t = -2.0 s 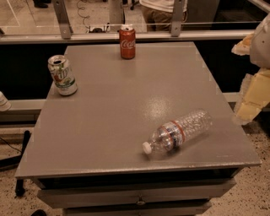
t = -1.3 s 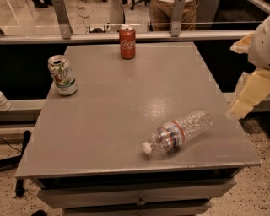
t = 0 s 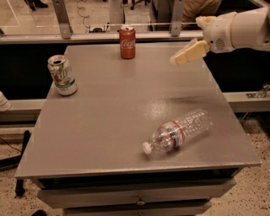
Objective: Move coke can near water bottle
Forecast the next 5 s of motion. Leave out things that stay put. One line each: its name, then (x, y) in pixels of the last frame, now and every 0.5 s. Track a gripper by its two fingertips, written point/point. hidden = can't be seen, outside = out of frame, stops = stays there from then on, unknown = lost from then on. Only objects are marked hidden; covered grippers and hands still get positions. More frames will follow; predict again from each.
red coke can: (127, 42) (127, 42) (127, 42) (127, 42) (127, 42) (127, 42) (127, 42) (129, 42) (134, 42) (138, 41) (154, 44)
robot gripper: (173, 61)/(198, 20) (163, 54)/(187, 16) (154, 53)/(177, 16) (142, 55)/(163, 22) (131, 58)/(153, 29) (123, 59)/(146, 32) (117, 59)/(141, 34) (117, 56)/(140, 33) (123, 52)/(140, 34) (130, 48)/(140, 35) (146, 50)/(154, 38)

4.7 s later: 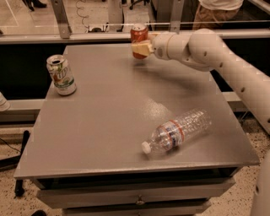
red coke can: (140, 41) (161, 45) (184, 52) (204, 64) (216, 78) (220, 83) (221, 85) (221, 85) (221, 85) (219, 86) (218, 87)
robot gripper: (132, 47)/(140, 36) (153, 52)/(161, 39) (175, 59)/(184, 45) (195, 70)/(204, 58) (206, 83)/(216, 72) (210, 88)/(219, 78) (211, 90)/(220, 81) (210, 91)/(219, 82) (205, 91)/(218, 80) (199, 91)/(216, 75) (200, 92)/(221, 73)

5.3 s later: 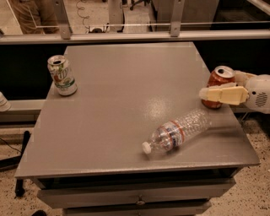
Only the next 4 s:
robot gripper: (202, 94)/(226, 72) (219, 101)/(258, 75) (223, 105)/(268, 75) (211, 111)/(250, 72) (204, 103)/(237, 51) (209, 91)/(241, 30) (215, 85)/(248, 18) (236, 69)/(259, 9) (258, 53)/(268, 0)

